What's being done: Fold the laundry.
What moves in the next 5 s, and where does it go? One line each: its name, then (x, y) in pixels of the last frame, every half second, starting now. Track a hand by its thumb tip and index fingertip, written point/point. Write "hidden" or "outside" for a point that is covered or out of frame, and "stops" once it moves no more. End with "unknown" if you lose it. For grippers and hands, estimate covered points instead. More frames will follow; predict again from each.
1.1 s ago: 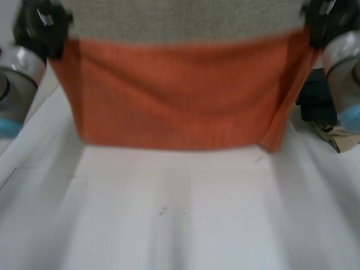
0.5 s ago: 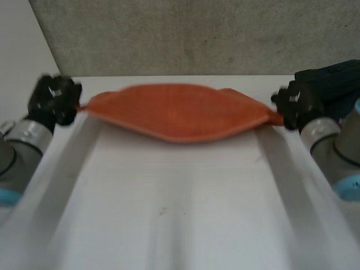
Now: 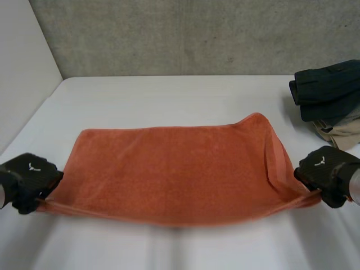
orange towel: (177, 173) (182, 55) (174, 88) (181, 52) (187, 17) (186, 74) (186, 155) (191, 156) (194, 154) (197, 155) (198, 155)
dark folded garment: (330, 91) (330, 91) (330, 91) (330, 91) (330, 91) (330, 91) (330, 91) (330, 91) (311, 87) (277, 89) (249, 96)
left robot hand: (38, 204)/(54, 186) (33, 11)/(37, 0) (70, 97)/(75, 85) outside outside (76, 136)/(82, 123) (58, 179)/(71, 163) (75, 149)/(89, 125) (93, 139)/(108, 99) (97, 153)/(112, 108) (100, 156)/(113, 110)
right robot hand: (322, 195)/(302, 181) (328, 3)/(323, 0) (284, 98)/(274, 81) outside outside (285, 133)/(274, 119) (313, 169)/(296, 154) (309, 144)/(297, 125) (305, 149)/(292, 118) (315, 165)/(301, 139) (320, 173)/(306, 147)

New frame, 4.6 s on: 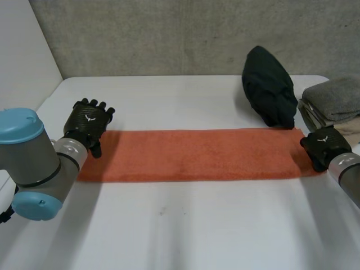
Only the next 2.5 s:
orange towel: (198, 155) (198, 155) (225, 160) (237, 163) (188, 162) (199, 167)
dark folded garment: (269, 89) (244, 98) (239, 100) stops
left robot hand: (98, 155)/(112, 110) (100, 156)/(113, 109) (100, 155)/(113, 107) (96, 146)/(108, 96) (96, 142)/(106, 91) (125, 142)/(140, 90)
right robot hand: (318, 168)/(303, 144) (320, 174)/(307, 148) outside (343, 121)/(327, 101) (151, 188)/(123, 159) (260, 183)/(245, 163)

